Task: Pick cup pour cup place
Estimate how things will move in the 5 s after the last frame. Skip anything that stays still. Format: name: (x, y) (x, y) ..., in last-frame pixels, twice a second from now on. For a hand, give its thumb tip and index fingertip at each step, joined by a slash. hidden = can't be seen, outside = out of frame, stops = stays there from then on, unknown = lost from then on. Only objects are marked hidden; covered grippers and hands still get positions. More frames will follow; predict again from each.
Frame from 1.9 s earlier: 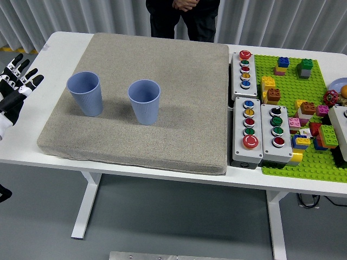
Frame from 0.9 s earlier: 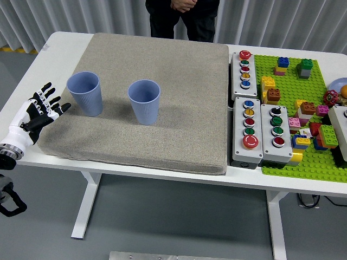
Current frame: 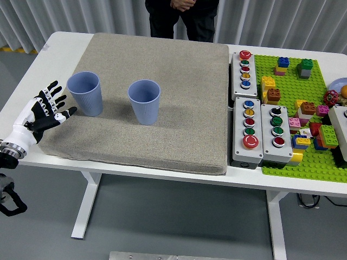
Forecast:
white and black robot hand: (76, 108)/(57, 82) (79, 111)/(61, 84) (81, 108)/(63, 83) (83, 104)/(64, 79) (86, 100)/(67, 76) (89, 98)/(70, 75) (92, 97)/(73, 74) (95, 97)/(76, 73) (97, 95)/(79, 71) (99, 95)/(81, 71) (99, 97)/(82, 74)

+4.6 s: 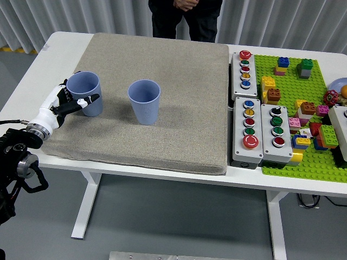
blue plastic cup: (86, 94) (86, 94) (86, 94) (88, 95) (89, 95) (89, 96) (86, 88) (93, 70) (104, 62) (111, 65) (114, 68)
white and black robot hand: (99, 95)/(81, 71) (99, 97)/(82, 74) (100, 96)/(83, 74) (104, 96)/(86, 73) (104, 94)/(86, 73) (102, 92)/(84, 75) (101, 86)/(82, 67) (110, 82)/(94, 52) (120, 81)/(108, 44) (125, 85)/(119, 47) (127, 88)/(125, 50)

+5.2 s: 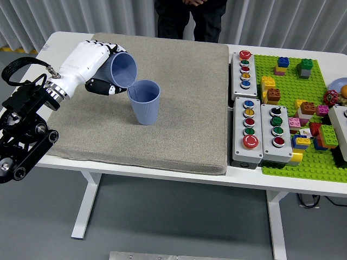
blue plastic cup: (114, 69) (118, 70) (119, 70) (120, 70) (122, 70) (124, 71) (124, 71) (124, 70) (124, 67) stops
white and black robot hand: (127, 89)/(126, 51) (129, 90)/(130, 52) (129, 90)/(132, 52) (130, 89)/(134, 53) (131, 89)/(137, 54) (132, 90)/(140, 55) (132, 90)/(140, 56) (131, 89)/(140, 55) (130, 85)/(140, 51) (130, 84)/(140, 50) (131, 83)/(140, 48)

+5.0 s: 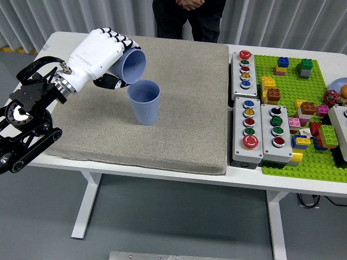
blue plastic cup: (125, 64) (114, 58) (86, 45) (65, 54) (68, 72) (74, 91) (75, 98) (76, 97) (78, 97) (78, 98) (79, 100)
white and black robot hand: (131, 83)/(140, 48) (127, 78)/(126, 41) (104, 55)/(84, 23) (80, 53)/(51, 36) (86, 71)/(56, 55) (92, 90)/(63, 74) (92, 96)/(63, 81) (93, 95)/(65, 81) (94, 94)/(66, 80) (95, 96)/(67, 82) (96, 99)/(68, 83)

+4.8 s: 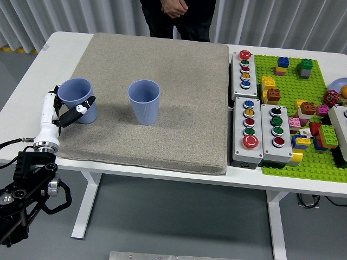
white and black robot hand: (95, 97)/(67, 83) (97, 100)/(69, 84) (96, 99)/(68, 78) (87, 97)/(60, 74) (31, 51)/(20, 44) (1, 60)/(20, 44) (0, 73)/(8, 43) (0, 70)/(4, 38) (0, 67)/(3, 35) (0, 65)/(6, 34) (0, 66)/(7, 36)

